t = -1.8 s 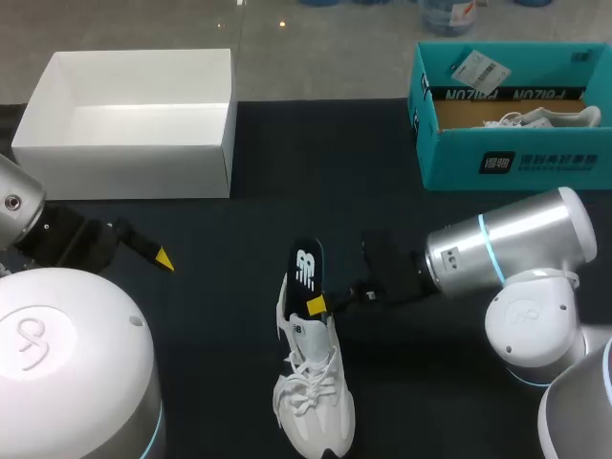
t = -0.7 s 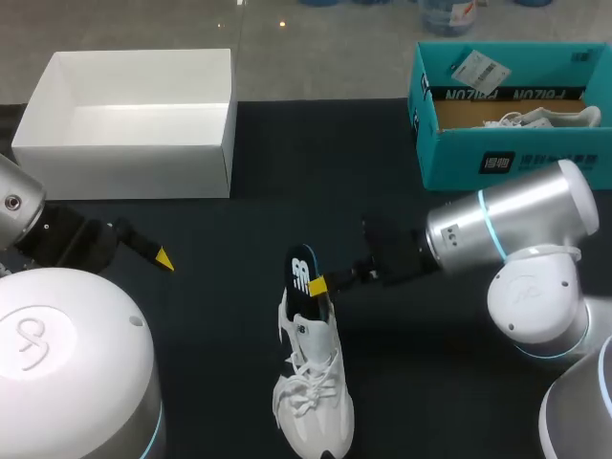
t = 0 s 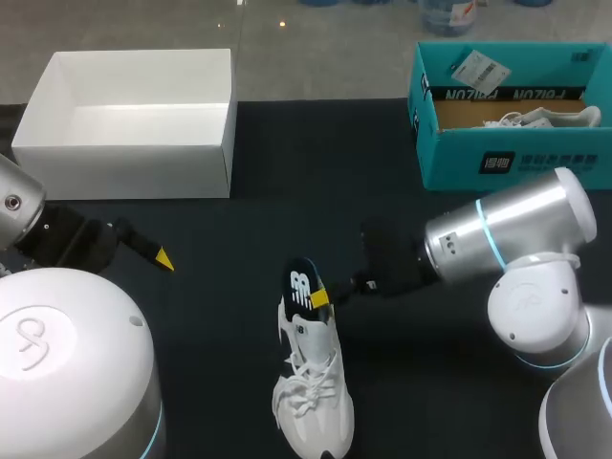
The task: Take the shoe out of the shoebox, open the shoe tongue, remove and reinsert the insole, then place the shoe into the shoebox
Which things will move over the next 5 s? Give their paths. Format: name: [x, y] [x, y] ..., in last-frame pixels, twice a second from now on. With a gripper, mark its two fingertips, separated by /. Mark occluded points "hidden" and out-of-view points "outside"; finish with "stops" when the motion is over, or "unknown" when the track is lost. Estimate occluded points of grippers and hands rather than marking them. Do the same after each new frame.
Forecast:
black insole with white logo: [307, 344] [306, 354] [307, 353] [307, 357] [307, 360] [307, 365] [315, 361] stops
robot's right gripper: [313, 304]/[313, 304] [309, 320]/[309, 320] [308, 301]/[316, 300] [309, 297]/[310, 297] [307, 314]/[308, 314] [307, 320]/[308, 320] [301, 308]/[320, 308] [290, 286]/[318, 283] [293, 271]/[328, 275] [298, 273]/[344, 283] [296, 275]/[347, 283]

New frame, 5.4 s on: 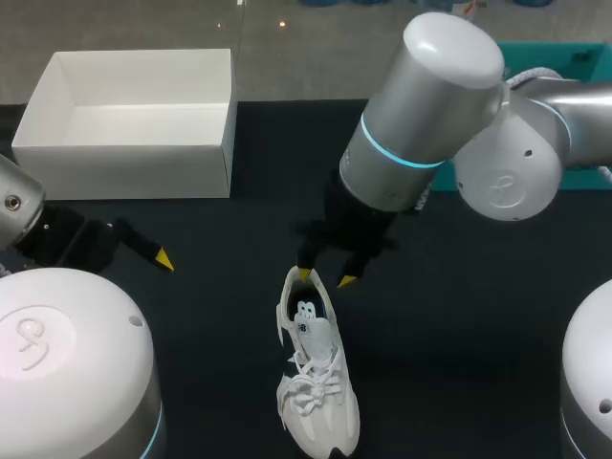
robot's right gripper: [303, 278]/[334, 283] [304, 290]/[305, 290] [304, 303]/[304, 303] [298, 324]/[298, 324] [293, 343]/[293, 343] [302, 327]/[302, 327] [308, 336]/[308, 336] [307, 326]/[307, 326] [309, 325]/[309, 325] [300, 331]/[311, 331] [290, 335]/[307, 334]

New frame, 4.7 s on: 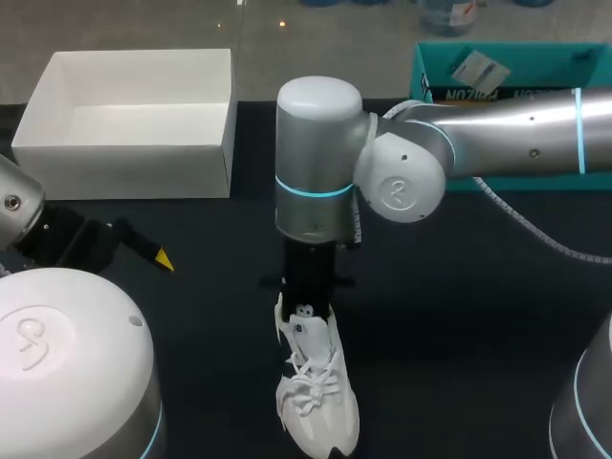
robot's right gripper: [295, 333]/[311, 333] [285, 336]/[307, 336] [273, 338]/[316, 337] [269, 329]/[321, 328] [274, 334]/[312, 333] [288, 331]/[309, 330] [287, 313]/[324, 312] [293, 287]/[337, 285] [314, 305]/[318, 305] [314, 332]/[314, 332] [310, 317]/[310, 317]

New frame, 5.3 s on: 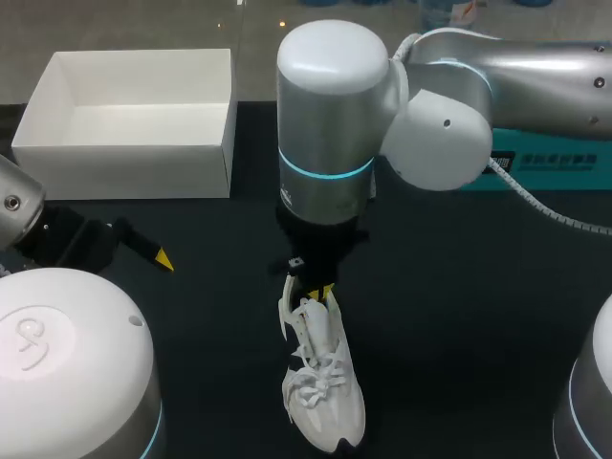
black insole with white logo: [318, 360] [318, 360] [318, 360] [318, 360] [318, 360] [318, 360] [318, 360] [318, 360] [319, 361] [324, 365] [330, 366]
robot's right gripper: [315, 297]/[318, 296] [302, 305]/[336, 280] [292, 311]/[327, 271] [295, 322]/[306, 274] [311, 318]/[312, 270] [321, 290]/[318, 246] [312, 289]/[310, 247] [305, 288]/[305, 247] [306, 293]/[306, 253] [306, 283]/[306, 270] [303, 285]/[303, 279]

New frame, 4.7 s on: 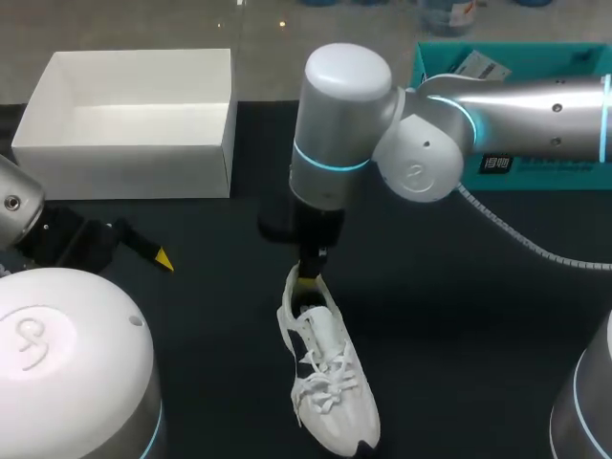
white sneaker: [327, 364] [333, 361] [361, 314] [386, 275] [409, 253] [458, 214] [508, 175] [540, 140] [548, 113] [551, 108] [571, 88]
black insole with white logo: [326, 366] [332, 365] [360, 318] [385, 280] [408, 259] [457, 221] [506, 183] [539, 149] [546, 122] [549, 118] [569, 98]
robot's right gripper: [304, 282]/[304, 277] [303, 278]/[304, 274] [334, 221]/[335, 216] [356, 178]/[356, 173] [357, 178]/[357, 173] [383, 160]/[382, 155] [469, 101]/[468, 96] [509, 59]/[509, 55] [513, 42]/[512, 38] [512, 40]/[511, 37] [541, 23]/[540, 20]

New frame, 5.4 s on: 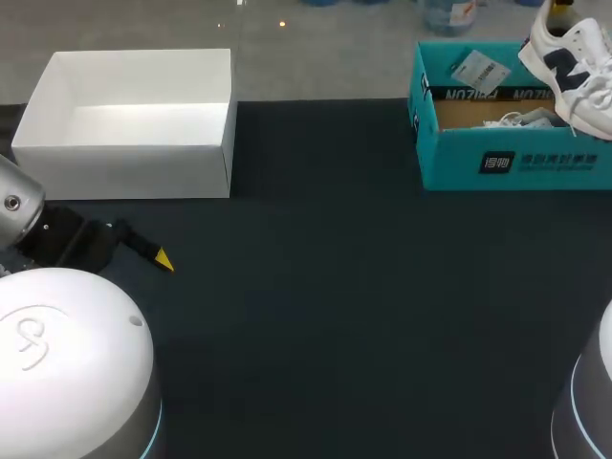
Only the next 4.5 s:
white sneaker: [587, 73] [591, 54] [590, 51] [565, 46] [540, 41] [525, 44] [524, 46] [524, 49] [524, 53] [524, 55]
black insole with white logo: [585, 82] [589, 64] [588, 60] hidden hidden hidden hidden hidden hidden hidden
robot's right gripper: [553, 10]/[553, 7] [555, 0]/outside outside [552, 4]/[552, 1] [552, 2]/outside [555, 4]/[557, 2] [555, 4]/[558, 2] [562, 7]/[565, 6] [575, 16]/[579, 15] [595, 33]/[600, 32]

